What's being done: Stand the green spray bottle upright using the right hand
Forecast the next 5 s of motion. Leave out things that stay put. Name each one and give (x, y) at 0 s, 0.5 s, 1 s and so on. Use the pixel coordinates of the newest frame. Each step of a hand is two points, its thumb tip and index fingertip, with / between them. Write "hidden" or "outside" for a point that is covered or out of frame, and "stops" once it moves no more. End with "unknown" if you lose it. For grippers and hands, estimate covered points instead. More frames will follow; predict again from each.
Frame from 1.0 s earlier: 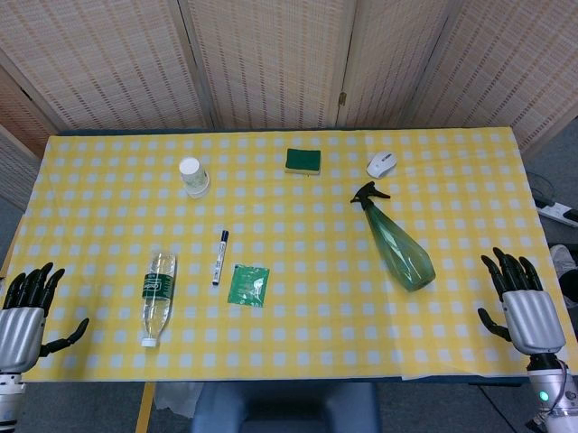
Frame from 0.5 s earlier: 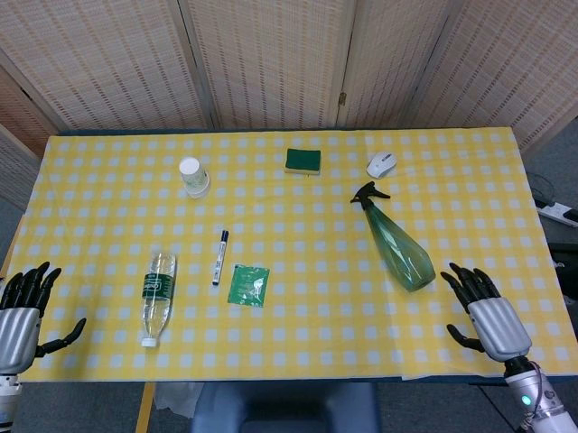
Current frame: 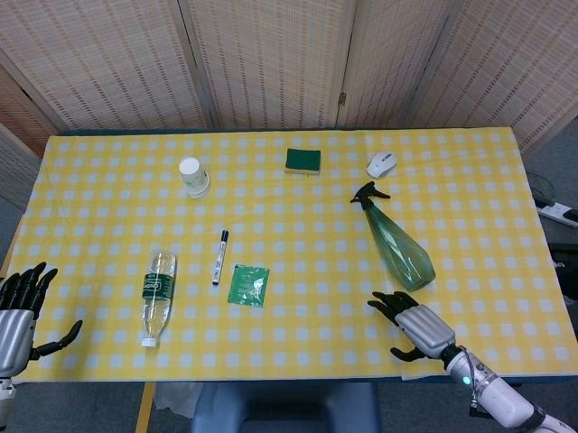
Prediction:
green spray bottle: (397, 243) (412, 233) (425, 222) (427, 218) (427, 218) (427, 218) (423, 216) (413, 209) (386, 200) (371, 213) (364, 231)
left hand: (81, 321)/(57, 270) (81, 322)/(58, 270) (81, 320)/(58, 269) (76, 320)/(52, 268) (69, 321)/(45, 268) (64, 320)/(40, 266) stops
right hand: (392, 349)/(368, 302) (412, 321)/(396, 274) (437, 294)/(427, 246) (441, 266)/(434, 215) (425, 241)/(419, 193) (410, 234)/(406, 192) (402, 227)/(399, 191) (391, 218)/(391, 183) (373, 206)/(382, 174) (366, 220)/(380, 186) (360, 242)/(369, 207)

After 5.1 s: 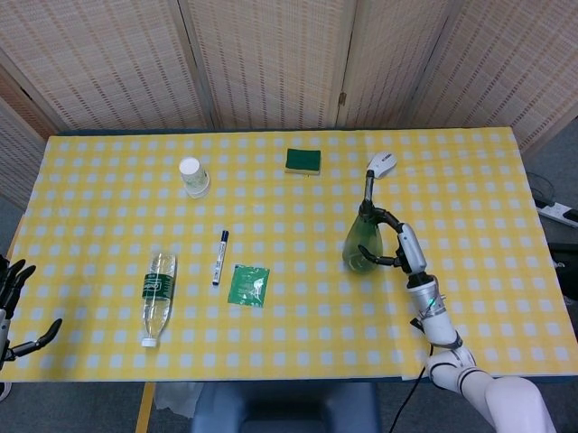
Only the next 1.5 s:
right hand: (359, 245)/(367, 211) (367, 251)/(381, 200) (384, 265)/(398, 213) (430, 283)/(437, 234)

